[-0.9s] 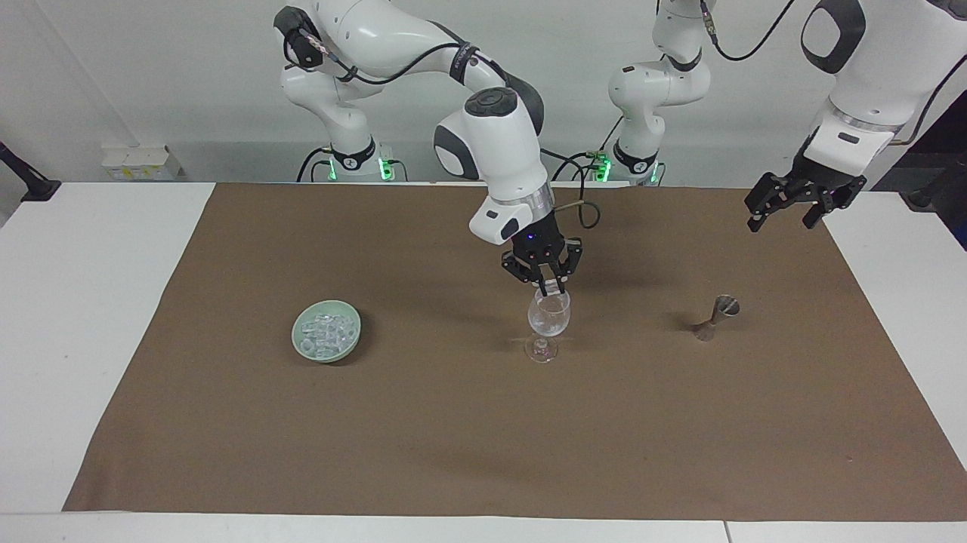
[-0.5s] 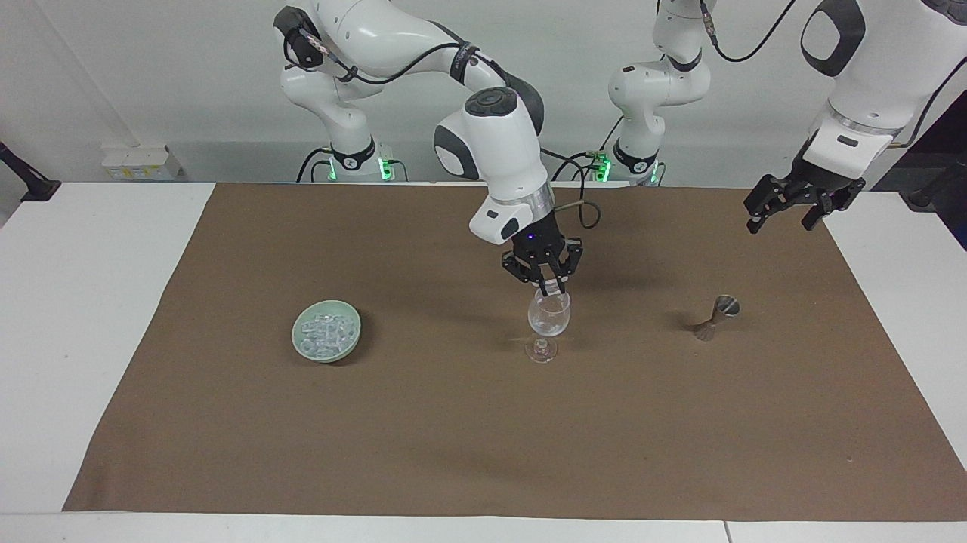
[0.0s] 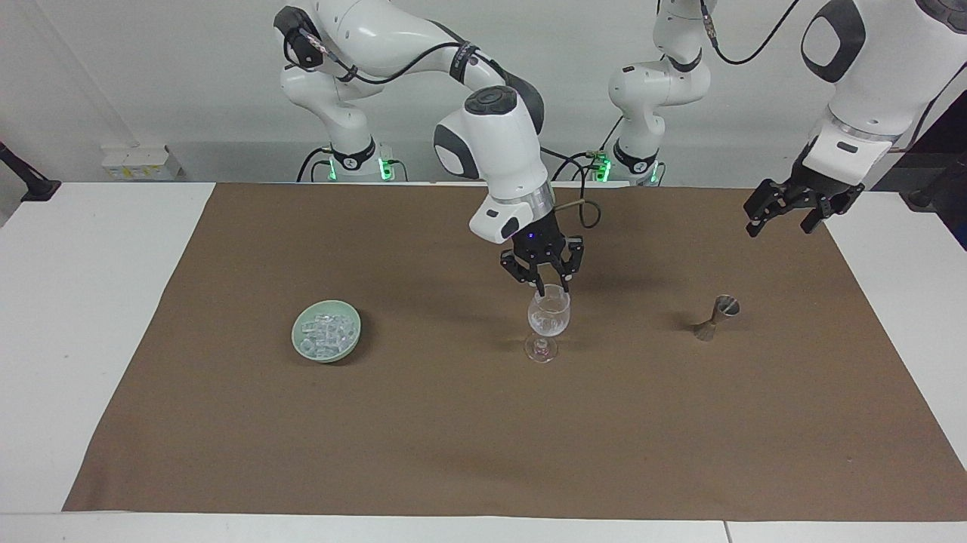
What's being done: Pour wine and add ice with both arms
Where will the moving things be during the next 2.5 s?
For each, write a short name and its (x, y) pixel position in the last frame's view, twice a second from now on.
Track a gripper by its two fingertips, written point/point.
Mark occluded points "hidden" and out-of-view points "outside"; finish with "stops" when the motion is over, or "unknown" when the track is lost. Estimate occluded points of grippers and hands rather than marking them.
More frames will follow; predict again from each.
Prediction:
robot's right gripper: (543, 292)/(565, 288) (502, 278)/(544, 273) (400, 237)/(452, 241) (317, 199)/(371, 207) (288, 199)/(339, 205) (271, 198)/(322, 203)

